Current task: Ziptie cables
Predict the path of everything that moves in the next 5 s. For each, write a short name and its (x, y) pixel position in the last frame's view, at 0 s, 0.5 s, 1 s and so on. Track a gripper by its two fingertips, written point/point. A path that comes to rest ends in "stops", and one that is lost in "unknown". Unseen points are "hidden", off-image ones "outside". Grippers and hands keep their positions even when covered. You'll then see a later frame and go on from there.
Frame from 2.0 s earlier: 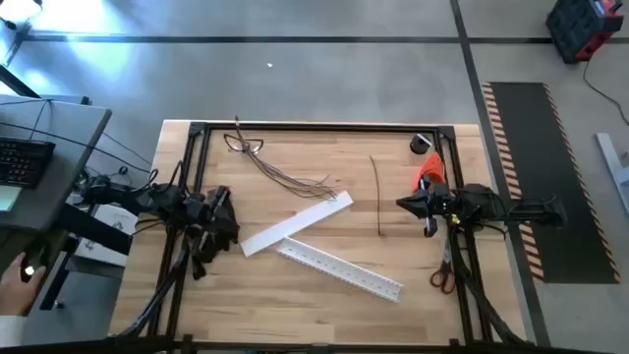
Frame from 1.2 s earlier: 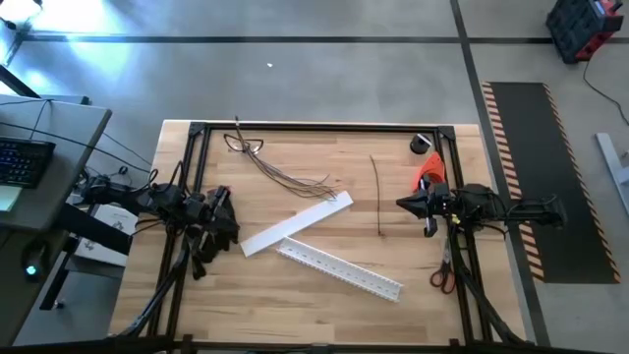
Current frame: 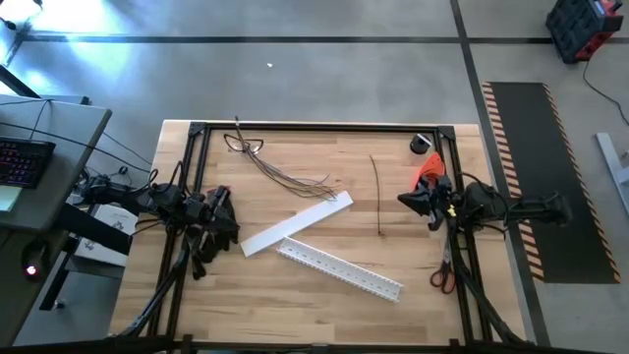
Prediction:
white slotted cable duct: (339, 268) (339, 268) (339, 268) (340, 273) (340, 273) (340, 272) (346, 260) (371, 233) (396, 206) (402, 199) (403, 199)
robot's left gripper: (240, 228)/(240, 228) (241, 226)/(241, 226) (244, 216)/(244, 216) (244, 216)/(244, 216) (244, 216)/(244, 216) (244, 216)/(244, 216) (244, 216)/(244, 216) (244, 216)/(244, 216) (244, 216)/(244, 216) (245, 215)/(245, 215) (245, 203)/(245, 203)
robot's right gripper: (397, 196)/(397, 196) (361, 205)/(361, 205) (339, 253)/(338, 241) (343, 264)/(345, 252) (341, 267)/(342, 253) (345, 271)/(347, 259) (347, 247)/(347, 247) (400, 204)/(400, 204) (403, 203)/(403, 203) (406, 196)/(410, 197) (343, 197)/(351, 183)

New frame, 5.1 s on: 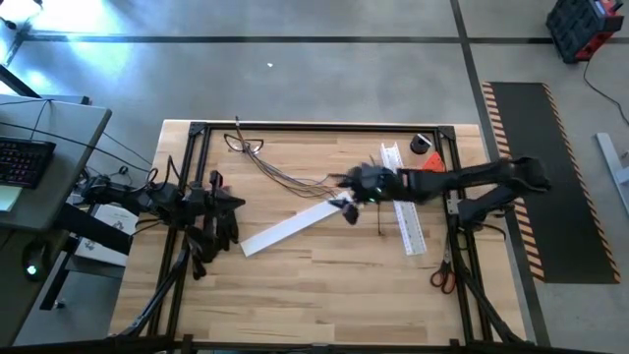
flat white duct cover: (297, 223) (297, 223) (297, 223) (296, 220) (296, 218) (295, 219) (294, 219) (295, 213) (299, 203) (301, 199) (303, 196)
robot's left gripper: (245, 201)/(245, 201) (237, 180)/(237, 180) (238, 182)/(238, 182) (239, 187)/(239, 187) stops
robot's right gripper: (327, 202)/(333, 187) (311, 234)/(304, 218) (307, 232)/(298, 216) (304, 228)/(299, 213) (302, 228)/(297, 211) (299, 230)/(292, 210) (299, 231)/(295, 219) (295, 223)/(294, 211) (300, 184)/(300, 179) (308, 189)/(306, 185) (300, 208)/(296, 186)

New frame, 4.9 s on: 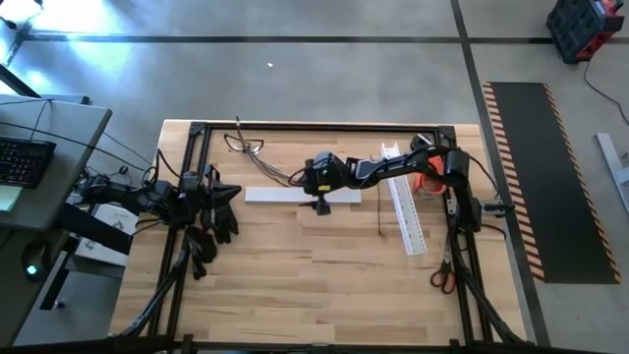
flat white duct cover: (303, 196) (303, 197) (304, 199) (305, 198) (312, 168) (330, 154) (325, 157) stops
robot's left gripper: (241, 189)/(241, 189) (241, 189)/(241, 189) (241, 189)/(241, 189) (241, 190)/(241, 190) (241, 190)/(241, 190) (241, 190)/(241, 190) (241, 190)/(241, 190) (242, 192)/(242, 192) (233, 154)/(234, 155) (234, 125)/(244, 129) (230, 124)/(241, 127)
robot's right gripper: (300, 206)/(296, 186) (301, 208)/(300, 190) (302, 209)/(301, 198) (297, 208)/(296, 197) (306, 174)/(307, 163) (320, 161)/(322, 150) (318, 162)/(320, 146) (309, 169)/(310, 150) (309, 218)/(308, 199) (305, 219)/(306, 201) (305, 223)/(305, 204)

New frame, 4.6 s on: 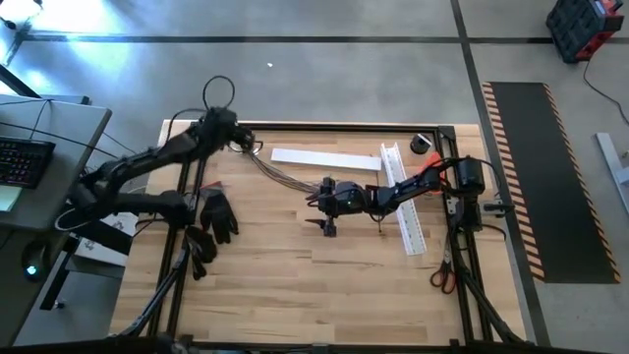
bundle of thin cables: (279, 174) (279, 174) (279, 173) (283, 160) (289, 185) (305, 165) (321, 146) (324, 175) (329, 202) (331, 196) (333, 194)
robot's left gripper: (232, 124)/(243, 128) (232, 126)/(243, 128) (242, 120)/(242, 120) (255, 103)/(255, 103) (280, 155)/(280, 155) (319, 176)/(319, 176) (326, 112)/(326, 112) (334, 204)/(334, 204) (337, 253)/(337, 253) (344, 192)/(344, 192) (350, 187)/(350, 187)
robot's right gripper: (305, 221)/(306, 202) (305, 223)/(305, 205) (305, 223)/(305, 204) (305, 216)/(308, 196) (341, 218)/(345, 195) (355, 221)/(361, 199) (357, 217)/(365, 196) (358, 217)/(366, 196) (356, 224)/(363, 202) (354, 221)/(362, 201) (332, 210)/(346, 192)

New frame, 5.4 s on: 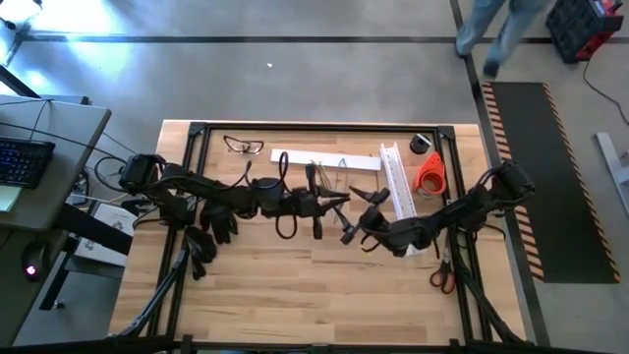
bundle of thin cables: (332, 196) (335, 201) (328, 207) (320, 203) (319, 210) (316, 210) (320, 206) (322, 201) (322, 201) (325, 200) (328, 200)
robot's left gripper: (349, 195)/(349, 195) (340, 211)/(340, 211) (304, 213)/(304, 213) (275, 199)/(275, 199) (268, 200)/(268, 200) (263, 201)/(263, 201) (262, 204)/(266, 208) (263, 203)/(268, 208) (284, 211)/(286, 217) (275, 216)/(277, 220) (275, 217)/(275, 218)
robot's right gripper: (333, 205)/(348, 188) (331, 190)/(345, 175) (342, 182)/(357, 168) (347, 178)/(359, 164) (347, 195)/(351, 178) (349, 202)/(351, 183) (359, 191)/(360, 173) (367, 179)/(363, 163) (364, 188)/(360, 170) (365, 187)/(364, 169) (393, 192)/(394, 172)

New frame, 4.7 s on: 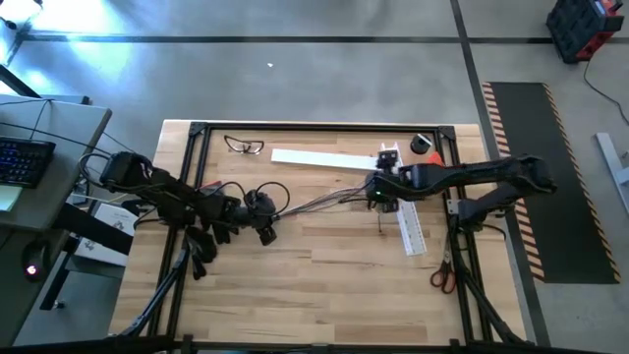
bundle of thin cables: (326, 200) (329, 201) (331, 202) (331, 202) (330, 202) (330, 203) (334, 210) (337, 224) (337, 224) (337, 224) (332, 222)
black zip tie: (377, 195) (377, 195) (377, 195) (377, 195) (374, 197) (370, 200) (352, 201) (356, 214) stops
robot's left gripper: (275, 217)/(276, 218) (275, 217)/(276, 218) (284, 216)/(284, 217) (278, 213)/(279, 216) (276, 212)/(279, 221) (275, 215)/(278, 224) (268, 217)/(271, 226) (275, 221)/(278, 230) (287, 244)/(288, 253) (287, 247)/(288, 253) (274, 226)/(274, 226)
robot's right gripper: (378, 186)/(378, 167) (387, 218)/(385, 199) (388, 237)/(379, 226) (383, 228)/(377, 224) (371, 227)/(371, 227) (351, 220)/(351, 220) (358, 219)/(358, 219) (360, 228)/(360, 228) stops

